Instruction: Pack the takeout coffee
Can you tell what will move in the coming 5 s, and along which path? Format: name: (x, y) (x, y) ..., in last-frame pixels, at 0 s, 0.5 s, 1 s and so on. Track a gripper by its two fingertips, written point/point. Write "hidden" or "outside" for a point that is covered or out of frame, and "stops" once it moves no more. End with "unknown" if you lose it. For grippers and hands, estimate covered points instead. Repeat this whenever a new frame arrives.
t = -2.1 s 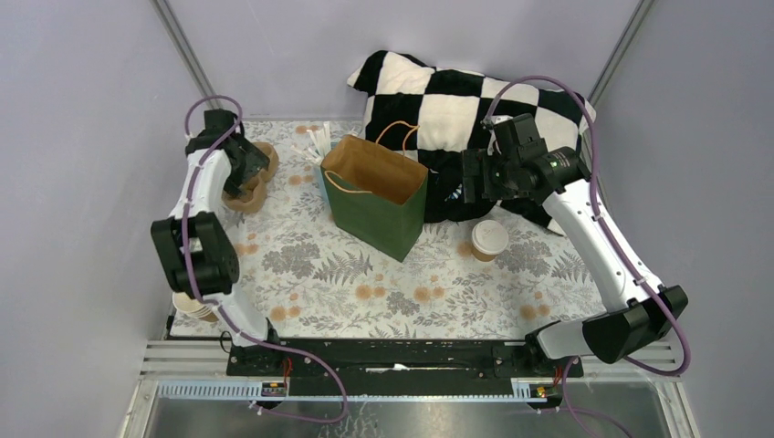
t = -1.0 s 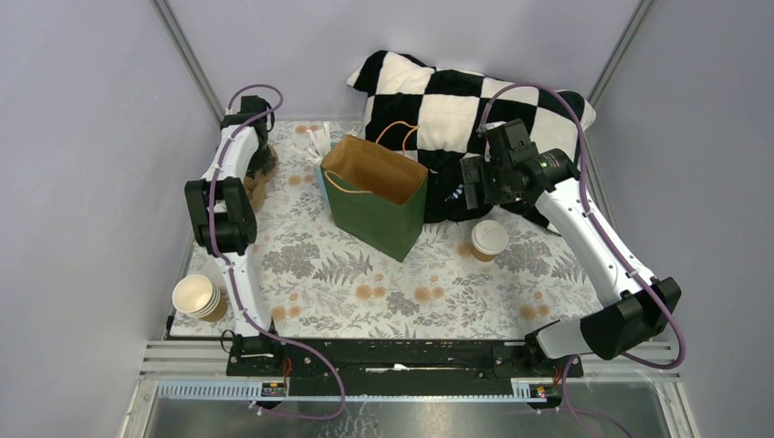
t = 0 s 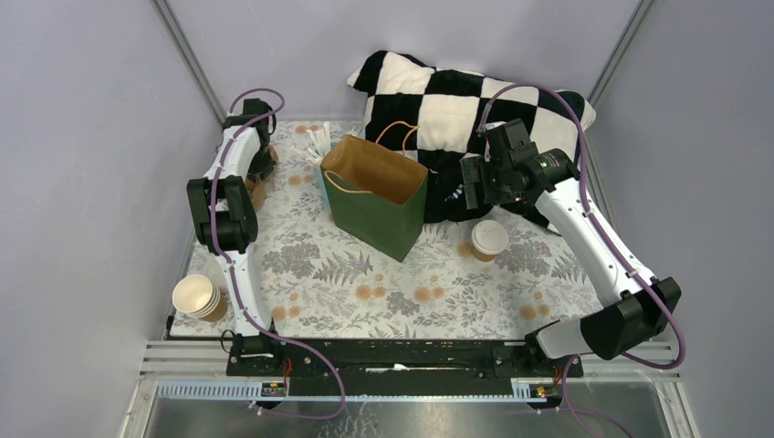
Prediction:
green paper bag: (375, 196) (375, 196) (375, 196) (375, 196) (375, 196) (375, 196) (375, 196) (379, 203) (390, 229) (390, 251) (380, 232)
robot's left gripper: (254, 181)/(260, 179) (256, 180)/(258, 179) (256, 179)/(257, 178) (254, 176)/(255, 176) (257, 177)/(259, 176) (247, 149)/(271, 131) (336, 129)/(363, 124) (346, 155)/(354, 155) (350, 215)/(350, 215) (365, 270)/(365, 270) (355, 231)/(355, 231)
robot's right gripper: (469, 202)/(506, 195) (469, 202)/(506, 195) (468, 202)/(505, 196) (467, 203)/(503, 196) (466, 204)/(502, 196) (457, 206)/(493, 197) (455, 206)/(491, 197) (451, 202)/(487, 193) (434, 212)/(464, 205) (447, 259)/(475, 253) (446, 239)/(477, 233)

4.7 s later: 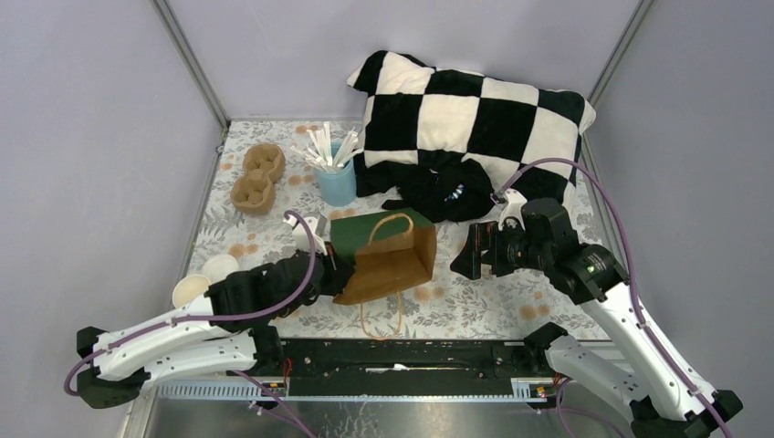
green paper bag: (383, 255) (377, 211) stops
brown pulp cup carrier: (258, 178) (258, 178) (258, 178) (258, 178) (258, 178) (260, 176) (260, 176) (243, 108) (266, 65) (281, 82) (283, 82)
robot's left gripper: (354, 268)/(354, 268) (329, 208)/(333, 207) (271, 152)/(302, 132) (255, 182)/(270, 174) (262, 172)/(264, 171) (258, 165)/(258, 165) (253, 156)/(253, 156) (236, 101)/(236, 101) (254, 63)/(254, 63) (266, 85)/(266, 85) (268, 83)/(268, 83)
robot's right gripper: (451, 265)/(478, 259) (443, 230)/(475, 225) (443, 213)/(476, 203) (460, 205)/(495, 193) (470, 200)/(506, 190) (472, 199)/(508, 189) (468, 200)/(504, 189) (446, 187)/(482, 176) (353, 158)/(379, 129) (315, 141)/(324, 116) (321, 152)/(333, 119)

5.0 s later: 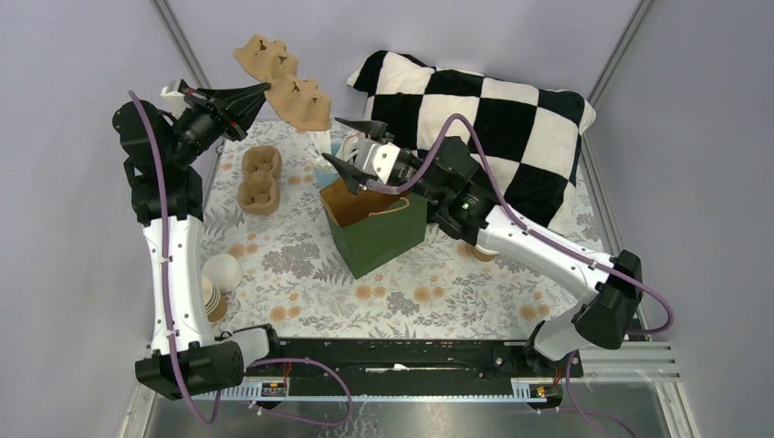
brown pulp cup carrier: (283, 82) (285, 87) (283, 88) (362, 88) (476, 104) (460, 130) (415, 170) (404, 177) (407, 181) (396, 195) (402, 193)
robot's left gripper: (268, 83)/(268, 83) (270, 86)/(270, 86) (269, 90)/(269, 90) (267, 131)/(266, 94) (319, 209)/(346, 195) (330, 205)/(341, 201) (336, 206)/(336, 206) (344, 220)/(344, 220) stops
robot's right gripper: (322, 152)/(334, 119) (312, 134)/(318, 116) (304, 127)/(304, 127) (362, 107)/(362, 107) (487, 104)/(487, 104) (487, 124)/(487, 124) (432, 156)/(432, 156) (420, 161)/(420, 161) (432, 164)/(432, 164) (410, 172)/(410, 172) (426, 173)/(426, 173)

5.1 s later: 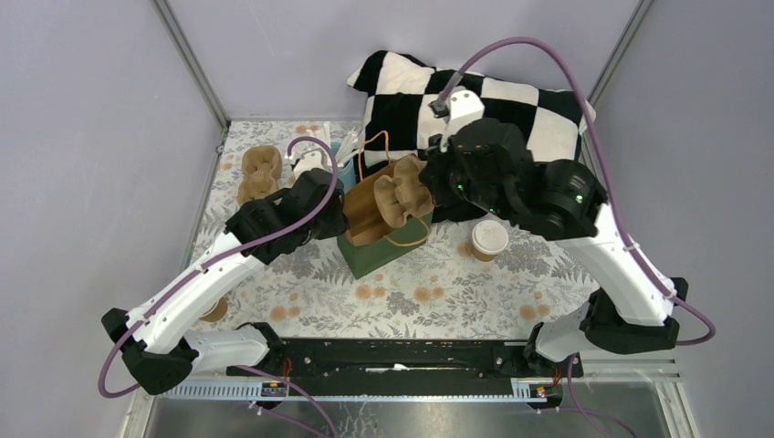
brown pulp cup carrier: (403, 192) (387, 208) (382, 214) (379, 216) (378, 217) (387, 219) stops
robot's right gripper: (421, 175)/(421, 175) (399, 191)/(399, 191) (388, 200)/(388, 200) (380, 204)/(380, 204) (378, 205)/(378, 205) (382, 182)/(407, 171) (439, 161)/(481, 149) (480, 241)/(516, 238) (474, 239)/(509, 233) stops

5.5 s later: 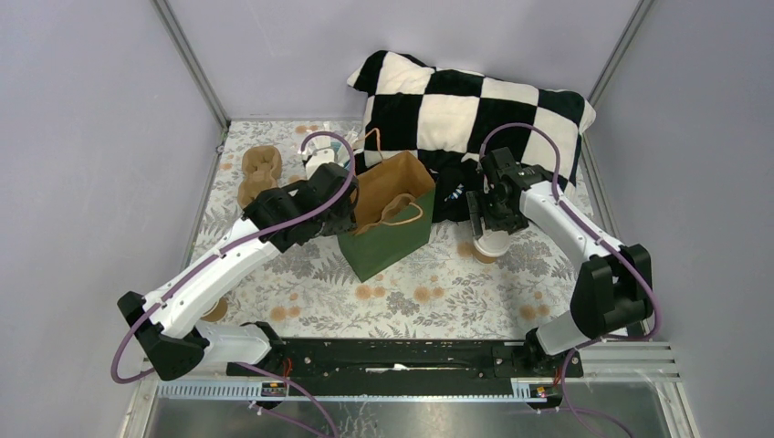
green paper bag: (387, 215) (388, 219) (390, 222) (392, 226) (399, 240) (403, 251) (405, 258) (405, 258) (405, 258) (405, 256) (403, 251)
brown pulp cup carrier: (388, 221) (389, 225) (391, 227) (392, 230) (398, 242) (401, 250) stops
coffee cup with white lid: (491, 242) (479, 220) (466, 195) (453, 170) (454, 198) (460, 227) (461, 245) (452, 237) (444, 231) (441, 233) (435, 232)
robot's left gripper: (341, 221)/(353, 218) (305, 160)/(344, 150) (348, 149)/(356, 145) (380, 171)/(380, 171) (401, 207)/(401, 207) (413, 211)/(413, 211) (418, 213)/(418, 213) (418, 212)/(418, 212) (421, 214)/(421, 214) (421, 216)/(421, 216) (414, 217)/(414, 217)
robot's right gripper: (478, 237)/(507, 232) (476, 194)/(508, 192) (476, 161)/(507, 161) (457, 163)/(484, 162) (455, 204)/(480, 200) (470, 232)/(495, 228) (466, 249)/(490, 240) (458, 244)/(472, 215) (453, 251)/(451, 215) (456, 253)/(448, 219) (449, 248)/(437, 217)

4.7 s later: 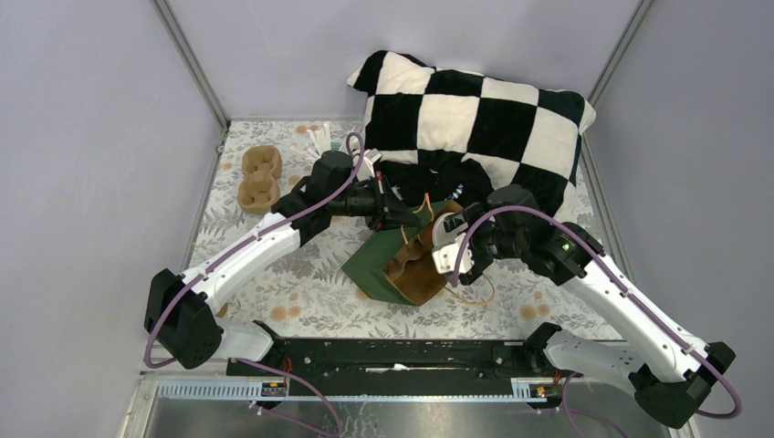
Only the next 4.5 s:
green paper bag: (404, 254) (402, 249) (399, 246) (396, 245) (394, 241) (390, 231) (376, 236) (368, 240) (368, 242) (385, 240)
brown pulp cup carrier: (403, 254) (398, 254) (394, 254) hidden hidden hidden hidden hidden (364, 248) hidden
coffee cup with white lid: (443, 232) (429, 232) (420, 232) hidden hidden hidden hidden hidden hidden hidden
robot's left gripper: (420, 220)/(420, 220) (411, 209)/(412, 209) (362, 217)/(388, 203) (353, 269)/(387, 256) (389, 290)/(397, 288) (366, 256)/(373, 253) (344, 250)/(364, 240) (332, 272)/(355, 257) (331, 274)/(351, 261) (352, 250)/(354, 250)
robot's right gripper: (456, 251)/(446, 219) (446, 247)/(434, 217) (430, 239)/(420, 207) (424, 237)/(417, 204) (420, 235)/(415, 201) (418, 237)/(413, 204) (389, 261)/(387, 226) (378, 250)/(382, 215) (380, 251)/(384, 216) (392, 259)/(394, 224)

